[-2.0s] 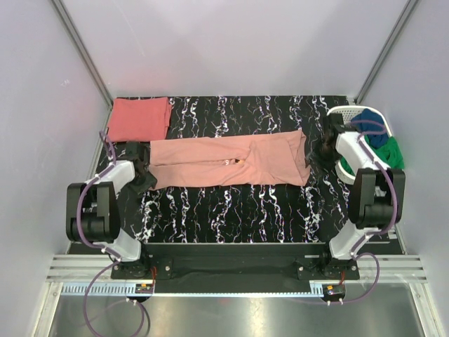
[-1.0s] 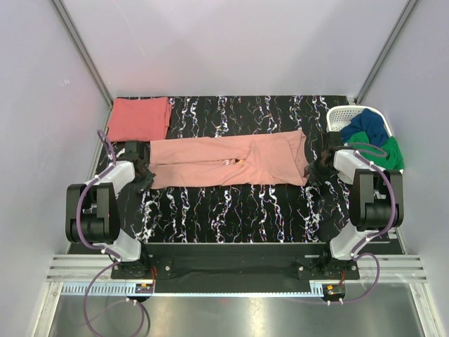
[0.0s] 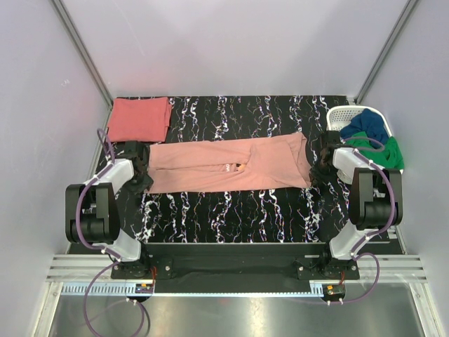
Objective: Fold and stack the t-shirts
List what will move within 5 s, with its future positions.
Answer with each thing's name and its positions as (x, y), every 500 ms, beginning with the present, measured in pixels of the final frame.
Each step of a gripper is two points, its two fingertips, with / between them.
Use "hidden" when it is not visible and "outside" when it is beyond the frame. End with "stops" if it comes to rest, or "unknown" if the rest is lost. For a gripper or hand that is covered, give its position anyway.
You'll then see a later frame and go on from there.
robot's left gripper: (139, 196)/(146, 190) (140, 170)/(151, 162) (146, 176)/(156, 170) (147, 175)/(156, 171) (153, 172)/(153, 172) (150, 175)/(150, 175) (148, 173)/(148, 173) (144, 172)/(145, 171) (140, 173)/(145, 170) (149, 174)/(158, 169) (147, 190)/(156, 184)
robot's right gripper: (313, 182)/(314, 183) (296, 146)/(304, 151) (260, 142)/(268, 143) (249, 150)/(256, 151) (252, 151)/(254, 151) (261, 148)/(261, 148) (264, 144)/(264, 144) (259, 140)/(259, 140) (250, 144)/(260, 142) (280, 154)/(280, 154) (289, 157)/(289, 157)

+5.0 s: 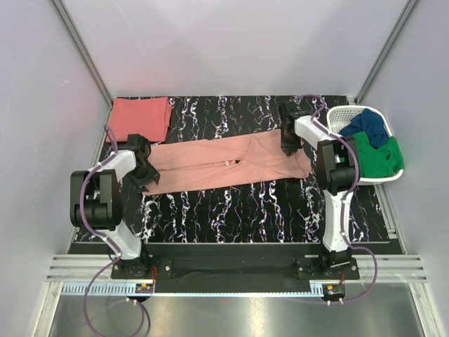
robot's left gripper: (147, 191)/(155, 184) (147, 187)/(157, 179) (152, 187)/(157, 183) (164, 192)/(164, 192) (156, 187)/(170, 179) (153, 179)/(166, 174) (160, 179)/(160, 179) (171, 201)/(171, 201) (182, 210)/(193, 204) (167, 180)/(180, 177) (173, 194)/(173, 194)
robot's right gripper: (289, 155)/(289, 155) (286, 139)/(288, 139) (276, 143)/(276, 143) (284, 153)/(284, 153) (285, 130)/(285, 130) (274, 123)/(275, 123) (278, 143)/(278, 143) (285, 135)/(285, 135) (279, 126)/(282, 126) (272, 138)/(272, 138) (268, 145)/(268, 145)

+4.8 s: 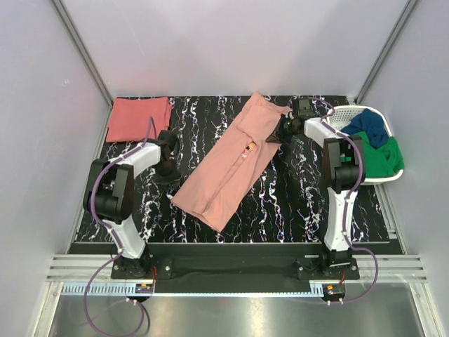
salmon pink t-shirt: (232, 162) (232, 162) (232, 162) (232, 162) (232, 162) (233, 163) (236, 167) (236, 172) stops
robot's left gripper: (169, 191)/(175, 189) (180, 209)/(180, 209) (172, 209)/(181, 206) (169, 186)/(183, 184) (173, 191)/(180, 190) (181, 198)/(181, 198) (186, 210)/(186, 210) (182, 215)/(193, 210) (186, 162)/(198, 158) (187, 194)/(197, 192) (202, 201)/(202, 201)
robot's right gripper: (267, 141)/(267, 141) (274, 145)/(274, 145) (277, 146)/(278, 146) (270, 138)/(270, 138) (270, 139)/(270, 139) (278, 139)/(278, 139) (281, 139)/(281, 139) (281, 134)/(281, 134) (280, 131)/(281, 132) (276, 127)/(276, 127) (268, 128)/(268, 128)

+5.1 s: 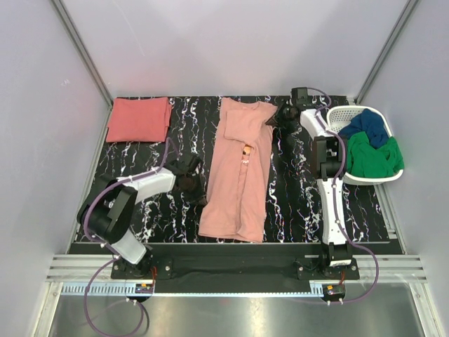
robot's left gripper: (207, 204)/(207, 204) (196, 175)/(207, 172) (208, 109)/(218, 107) (216, 126)/(223, 123) (244, 145)/(251, 145) (260, 184)/(267, 185) (260, 204)/(267, 205) (260, 205)/(267, 207) (242, 143)/(251, 142) (218, 110)/(224, 107) (225, 118)/(230, 115)
robot's right gripper: (266, 124)/(266, 124) (267, 122)/(269, 124) (275, 109)/(278, 111) (276, 106)/(280, 110) (271, 110)/(276, 115) (270, 109)/(273, 113) (272, 108)/(272, 108) (270, 102)/(273, 105) (274, 100)/(279, 104) (275, 108)/(280, 112) (273, 113)/(277, 116)

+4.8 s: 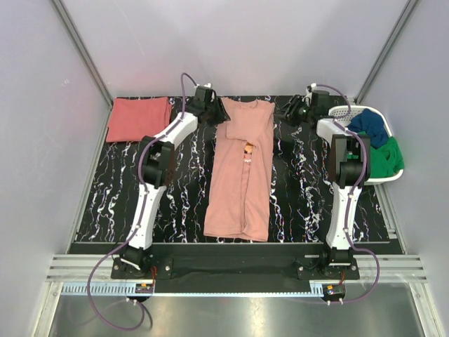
robot's left gripper: (222, 121)/(229, 118) (226, 120)/(231, 117) (224, 124)/(229, 121) (227, 123)/(230, 122) (229, 123)/(229, 123) (228, 115)/(228, 115) (225, 117)/(225, 117) (223, 120)/(223, 120) (223, 122)/(223, 122) (215, 129)/(222, 125) (223, 128)/(228, 125)
robot's right gripper: (274, 114)/(278, 118) (273, 111)/(276, 115) (273, 109)/(276, 113) (277, 107)/(281, 111) (279, 107)/(282, 111) (279, 106)/(282, 110) (279, 106)/(283, 110) (281, 106)/(281, 106) (270, 107)/(270, 107) (266, 116)/(266, 116) (266, 116)/(266, 116)

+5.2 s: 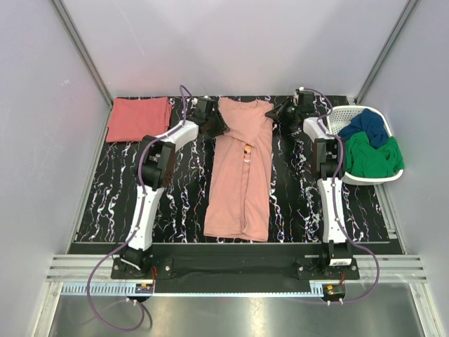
robot's left gripper: (223, 132)/(228, 129) (224, 133)/(228, 130) (226, 134)/(226, 134) (224, 136)/(224, 136) (223, 137)/(223, 137) (223, 137)/(223, 137) (223, 137)/(223, 137) (216, 137)/(224, 132) (215, 162)/(225, 161) (240, 211)/(249, 212) (247, 221)/(247, 221)
robot's right gripper: (266, 116)/(266, 116) (266, 116)/(266, 116) (266, 116)/(266, 116) (265, 114)/(266, 115) (265, 111)/(267, 113) (266, 104)/(267, 105) (267, 107)/(269, 108) (268, 100)/(273, 106) (266, 115)/(278, 122) (277, 195)/(288, 201) (272, 220)/(280, 224)

